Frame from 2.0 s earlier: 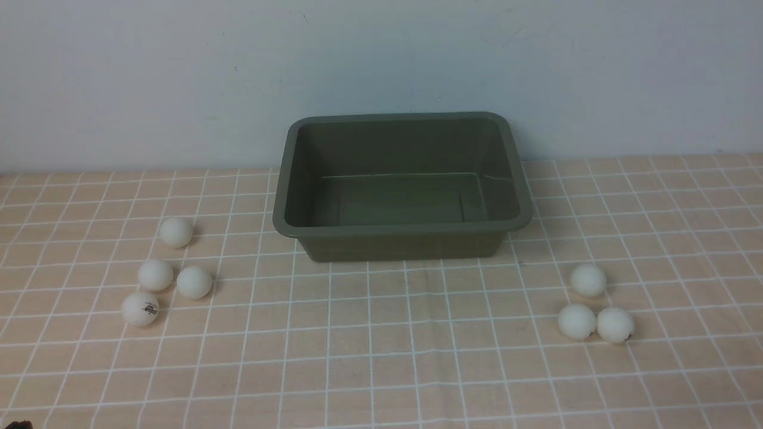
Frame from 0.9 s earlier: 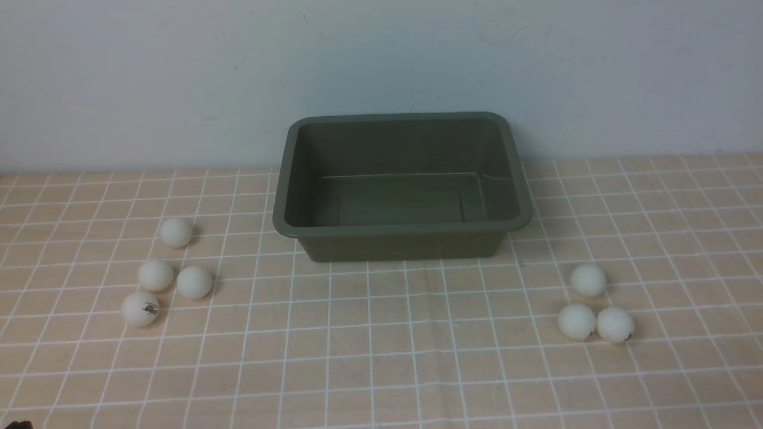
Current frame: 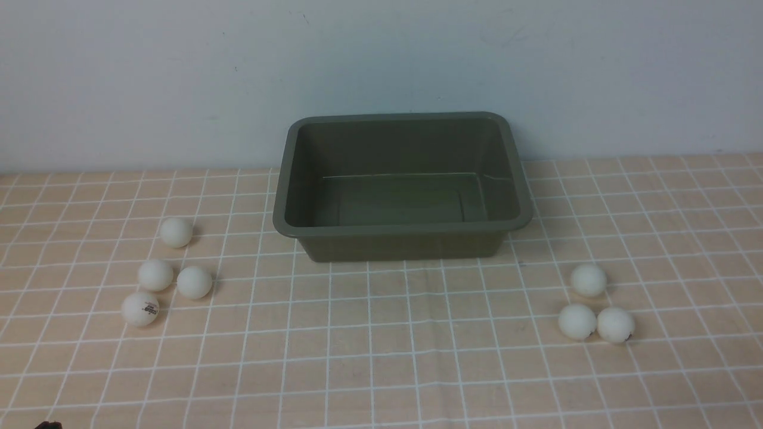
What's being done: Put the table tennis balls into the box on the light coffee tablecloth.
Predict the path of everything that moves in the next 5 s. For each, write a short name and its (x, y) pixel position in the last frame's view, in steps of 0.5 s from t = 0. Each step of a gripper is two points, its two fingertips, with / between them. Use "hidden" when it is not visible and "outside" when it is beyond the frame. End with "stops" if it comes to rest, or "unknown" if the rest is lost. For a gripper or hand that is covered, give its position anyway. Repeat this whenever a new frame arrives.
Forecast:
robot's left gripper: outside outside (107, 413)/(107, 413) outside (195, 281)/(195, 281) (98, 319)/(98, 319) (56, 339)/(56, 339) stops
robot's right gripper: outside outside outside outside outside (699, 338)/(699, 338) (712, 352)/(731, 346) (650, 339)/(712, 308) (608, 305)/(659, 280) (607, 287)/(654, 283) (583, 270)/(629, 270)

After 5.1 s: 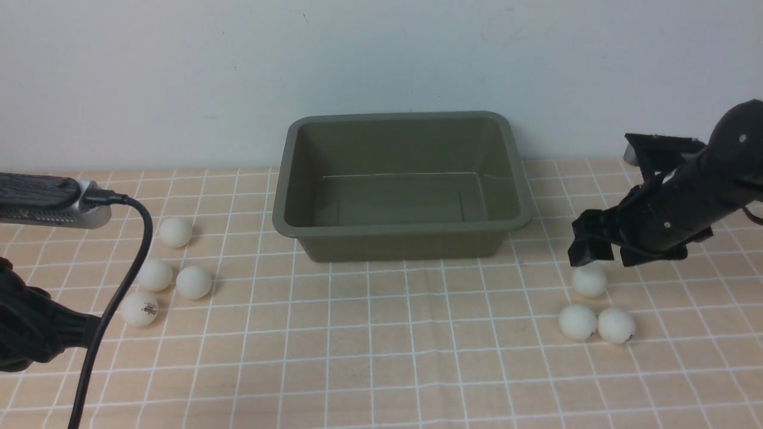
white table tennis ball: (588, 280) (588, 279) (583, 253) (538, 168) (442, 199) (417, 220) (391, 211) (376, 207) (369, 206) (376, 209) (390, 214)
robot's right gripper: (577, 260)/(622, 261) (569, 271)/(611, 272) (572, 264)/(601, 264) (507, 159)/(535, 155) (426, 187)/(454, 181) (467, 130)/(506, 117) (619, 205)/(662, 185) (612, 324)/(647, 300) (607, 333)/(640, 309) (607, 337)/(637, 309) (605, 334)/(633, 307)

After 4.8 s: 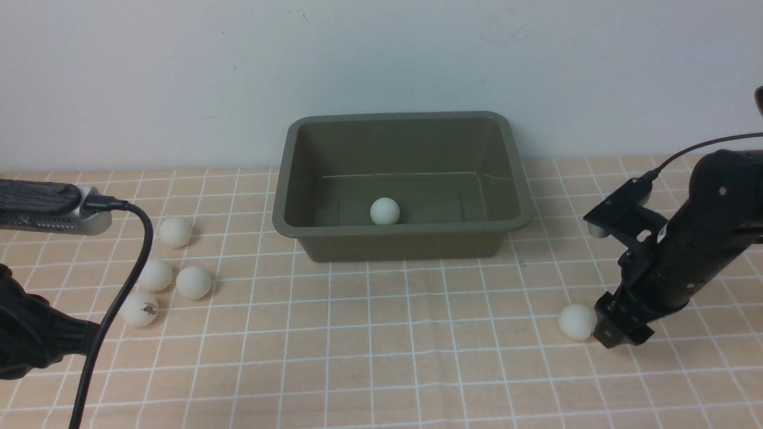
white table tennis ball: (384, 212) (398, 217) (403, 220) (396, 218) stops
white table tennis ball: (615, 324) (615, 324) (615, 324) (616, 325) (652, 269) (518, 154) (465, 180) (418, 199) (391, 190) (374, 190) (374, 205)
white table tennis ball: (577, 321) (577, 321) (575, 321) (568, 318) (558, 312) (555, 308) (556, 308) (557, 307) (557, 307) (557, 307) (554, 289)
robot's right gripper: (606, 337)/(635, 309) (607, 331)/(630, 309) (604, 331)/(628, 309) (601, 340)/(622, 321) (640, 283)/(665, 265) (465, 156)/(489, 141) (447, 192)/(477, 173) (548, 109)/(589, 87) (574, 263)/(613, 247) (545, 292)/(581, 274) (546, 315)/(576, 299)

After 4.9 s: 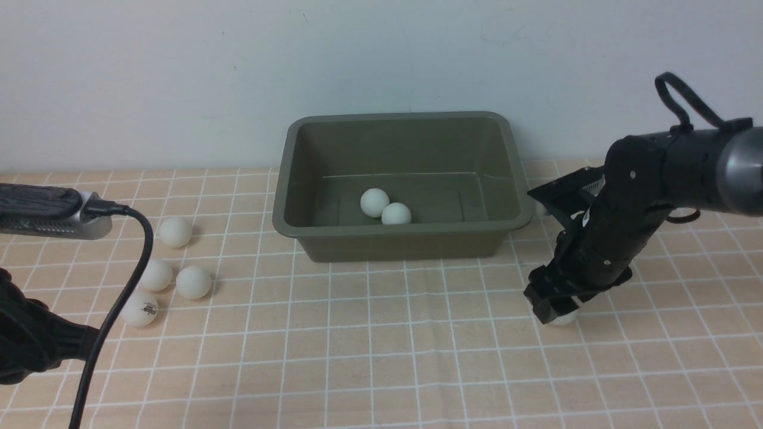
white table tennis ball: (374, 203) (373, 213) (372, 221) (370, 224) (366, 222) stops
white table tennis ball: (559, 307) (532, 215) (500, 150) (457, 185) (439, 191) (421, 197) (412, 188) (409, 187) (414, 191) (416, 194) (417, 197)
white table tennis ball: (139, 309) (139, 309) (139, 309) (139, 309) (139, 309) (139, 309) (139, 309) (139, 309) (138, 310) (195, 274) (266, 229)
robot's left gripper: (52, 353)/(52, 353) (52, 353)/(52, 353) (52, 353)/(52, 353) (54, 347)/(54, 347) (59, 293)/(70, 296) (70, 258)/(125, 269) (93, 267)/(144, 271) (105, 287)/(152, 290) (115, 305)/(161, 309) (122, 308)/(155, 310) (152, 211)/(186, 213)
robot's right gripper: (544, 312)/(578, 295) (567, 279)/(595, 266) (470, 152)/(498, 144) (441, 186)/(467, 179) (442, 157)/(473, 145) outside outside outside outside stops

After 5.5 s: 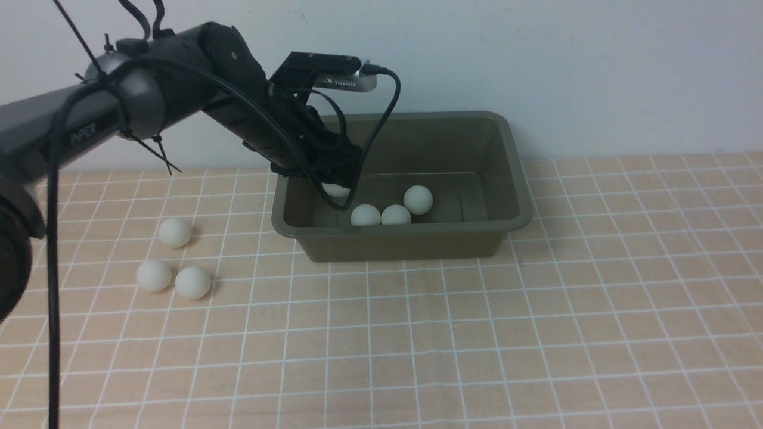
white table tennis ball: (396, 219) (412, 220) (432, 220) (436, 219) (436, 217) (436, 216) (436, 216) (436, 216) (436, 216) (445, 214) (452, 204)
white table tennis ball: (366, 218) hidden hidden hidden hidden (368, 235) (353, 235) (355, 235) (362, 234) (343, 235) hidden
white table tennis ball: (418, 200) (422, 199) (427, 198) (426, 197) (424, 197) (423, 197) (423, 197) (423, 197) (423, 197) (444, 182) (459, 175)
white table tennis ball: (337, 184) (354, 197) (369, 206) (381, 209) (392, 211) (401, 212) (404, 212) (404, 212) (404, 212) (407, 208) (405, 203)
white table tennis ball: (175, 231) (175, 231) (175, 231) (175, 231) (175, 231) (175, 231) (173, 231) (171, 199) hidden (377, 206) (384, 190)
robot's left gripper: (327, 172)/(353, 177) (331, 180)/(362, 186) (172, 123)/(212, 134) (154, 192)/(191, 199) (149, 198)/(185, 206) (150, 215)/(187, 222) (157, 233)/(191, 237) (152, 224)/(182, 228) (324, 158)/(350, 163) (353, 179)/(387, 195) (257, 67)/(294, 80)

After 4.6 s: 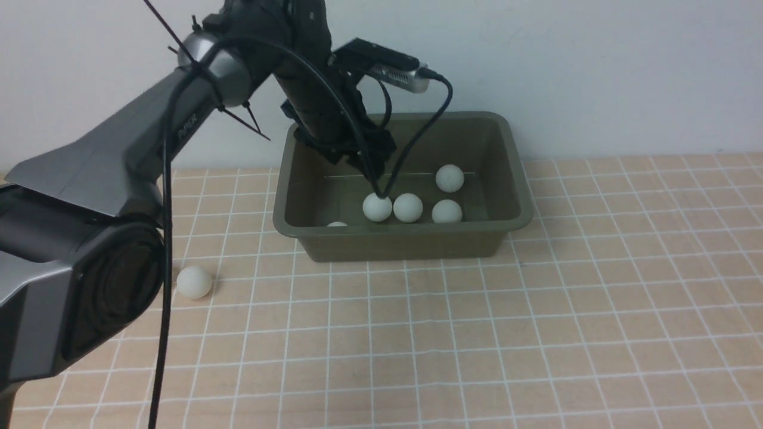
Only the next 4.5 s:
white table tennis ball: (447, 213) (453, 202) (453, 194) (437, 202) (424, 209) stops
white table tennis ball: (449, 179) (462, 174) (470, 170) stops
white table tennis ball: (377, 206) (385, 185) (394, 175) (406, 174) (426, 174) (439, 175) (423, 176) (412, 178) (418, 178) (427, 176)
white table tennis ball: hidden hidden (155, 275) (155, 275) (155, 275) (155, 275) (153, 275) (150, 274) (148, 254) (345, 162)
robot's left gripper: (343, 161)/(377, 178) (232, 46)/(269, 57) (123, 152)/(163, 160) (120, 240)/(157, 246) (128, 257)/(176, 266) (103, 260)/(153, 264) (125, 275)/(173, 276) (135, 274)/(172, 275) (135, 257)/(167, 257) (332, 155)/(360, 160)

